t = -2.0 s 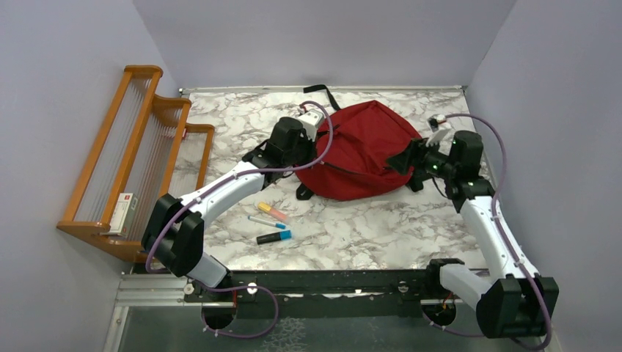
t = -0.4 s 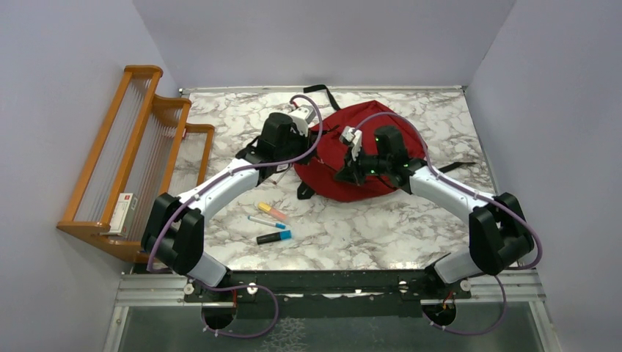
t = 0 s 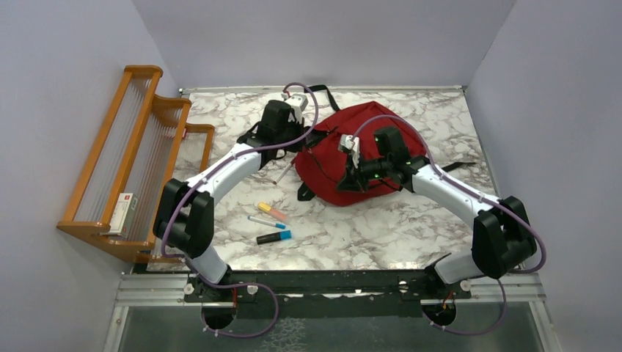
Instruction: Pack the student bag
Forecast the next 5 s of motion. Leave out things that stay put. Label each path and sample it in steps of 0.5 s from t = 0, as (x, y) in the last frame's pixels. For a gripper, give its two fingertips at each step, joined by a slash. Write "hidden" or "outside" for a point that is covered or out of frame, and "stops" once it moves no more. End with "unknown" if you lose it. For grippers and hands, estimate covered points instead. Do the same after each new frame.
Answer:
red backpack: (361, 154) (359, 159) (357, 162) (357, 162) (357, 163) (357, 163) (360, 167) (363, 170) stops
robot's left gripper: (304, 141)/(304, 141) (302, 130)/(302, 130) (300, 132)/(300, 132) (301, 132)/(301, 132) (302, 132)/(302, 132) (303, 133)/(303, 133) (304, 141)/(304, 141) (314, 152)/(314, 152) (316, 145)/(316, 145) (316, 147)/(316, 147) (331, 153)/(331, 153)
robot's right gripper: (335, 188)/(335, 188) (336, 199)/(337, 194) (323, 171)/(330, 165) (307, 156)/(318, 155) (300, 156)/(310, 155) (304, 159)/(304, 159) (308, 170)/(308, 170) (319, 181)/(319, 181) (323, 178)/(323, 178) (320, 184)/(329, 178) (321, 187)/(329, 180)

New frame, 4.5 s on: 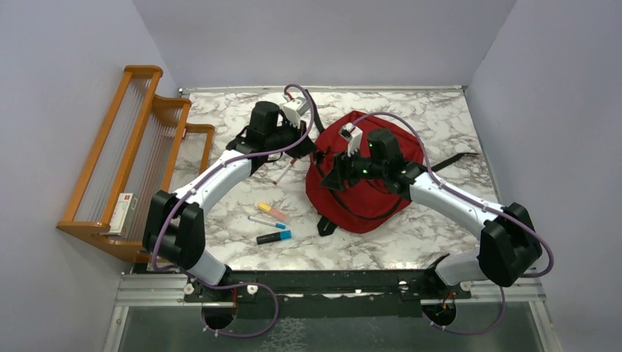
red backpack: (364, 171) (364, 172) (365, 172) (366, 174) (367, 176) (362, 181) (356, 186) (351, 183) stops
robot's left gripper: (317, 147)/(317, 147) (332, 153)/(332, 153) (332, 158)/(332, 158) (327, 156)/(327, 156) (323, 154)/(323, 154) (309, 131)/(309, 131) (280, 147)/(296, 147) (266, 149)/(285, 147) (284, 135)/(301, 139) (282, 152)/(299, 155) (290, 161)/(306, 163)
robot's right gripper: (320, 183)/(329, 177) (321, 187)/(329, 180) (319, 182)/(324, 178) (322, 187)/(322, 187) (327, 192)/(327, 192) (332, 213)/(332, 213) (320, 199)/(320, 199) (303, 200)/(308, 197) (324, 195)/(330, 192) stops

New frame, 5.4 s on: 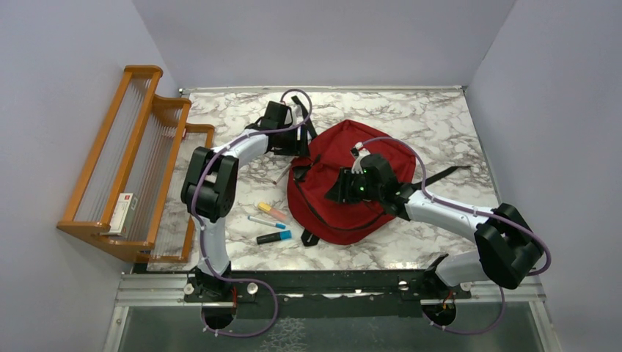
robot's left gripper: (293, 154)/(309, 154) (305, 159)/(311, 159) (323, 144)/(323, 144) (335, 133)/(335, 133) (337, 135)/(337, 135) (337, 136)/(337, 136) (337, 136)/(337, 136) (337, 136)/(337, 136) (332, 134)/(332, 134) (330, 137)/(330, 137) (316, 135)/(329, 135)
robot's right gripper: (325, 196)/(333, 196) (326, 196)/(334, 196) (320, 201)/(325, 199) (325, 181)/(331, 182) (328, 173)/(332, 180) (322, 169)/(325, 178) (317, 165)/(318, 171) (319, 163)/(319, 163) (314, 166)/(314, 166) (312, 185)/(312, 185) (309, 171)/(309, 171)

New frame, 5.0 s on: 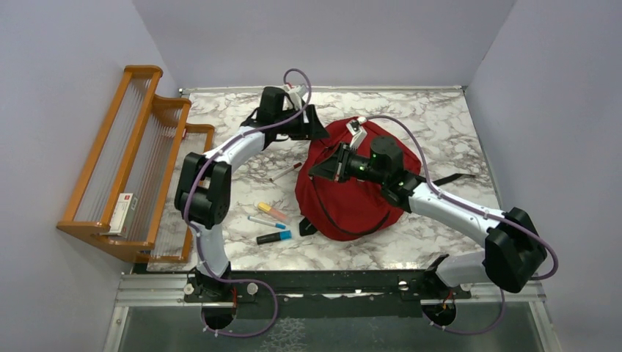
red backpack: (357, 179) (354, 179) (352, 178) (352, 178) (352, 179) (352, 179) (351, 180) (352, 179) (369, 169) (377, 163) (377, 162)
robot's left gripper: (315, 135)/(328, 134) (260, 142)/(281, 137) (284, 155)/(305, 155) (287, 165)/(307, 165) (304, 170)/(307, 170) (301, 176)/(301, 176) (294, 183)/(294, 183) (298, 181)/(298, 181) (328, 155)/(328, 155) (329, 144)/(329, 144) (322, 140)/(322, 140)
robot's right gripper: (309, 171)/(309, 171) (303, 158)/(303, 158) (299, 149)/(299, 149) (302, 145)/(302, 145) (303, 144)/(303, 144) (314, 136)/(314, 136) (322, 131)/(322, 131) (331, 130)/(331, 130) (379, 105)/(379, 105) (392, 115)/(392, 115) (401, 118)/(412, 122)

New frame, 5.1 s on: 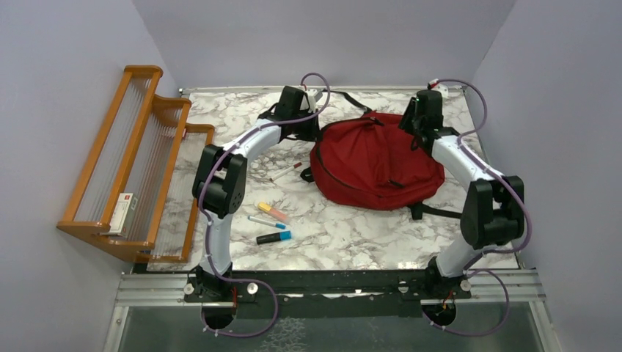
robot's left gripper: (322, 139)/(322, 139) (311, 136)/(323, 139) (312, 125)/(327, 130) (317, 128)/(332, 133) (321, 131)/(336, 137) (322, 132)/(337, 138) (323, 132)/(338, 138) (338, 146)/(354, 156) (359, 166)/(376, 181) (362, 169)/(380, 184) (372, 165)/(383, 174)
robot's right gripper: (403, 121)/(414, 125) (397, 165)/(408, 172) (396, 179)/(404, 189) (399, 181)/(401, 192) (395, 176)/(396, 186) (396, 178)/(396, 182) (401, 173)/(401, 173) (397, 165)/(397, 165) (392, 157)/(392, 157) stops

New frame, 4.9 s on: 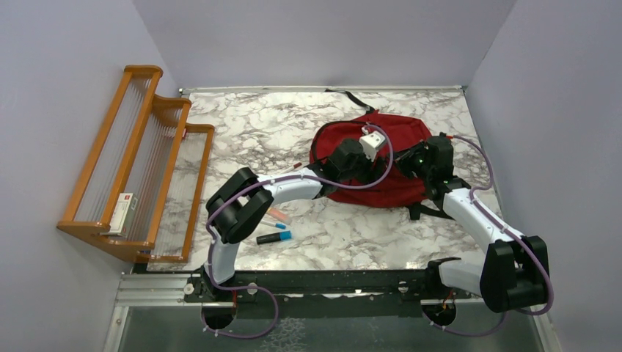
robot's left gripper: (371, 165)/(383, 174) (379, 176)/(379, 176) (378, 180)/(378, 180) (377, 187)/(377, 187) (373, 191)/(373, 191) (369, 188)/(369, 188) (348, 167)/(359, 172) (290, 155)/(307, 157) (273, 155)/(291, 156) stops
robot's right gripper: (388, 155)/(388, 155) (388, 154)/(388, 154) (387, 149)/(387, 149) (386, 136)/(386, 136) (376, 121)/(376, 121) (368, 118)/(370, 118) (390, 106)/(399, 110) (386, 142)/(397, 145) (381, 158)/(397, 160) (371, 152)/(387, 153) (374, 157)/(379, 156)

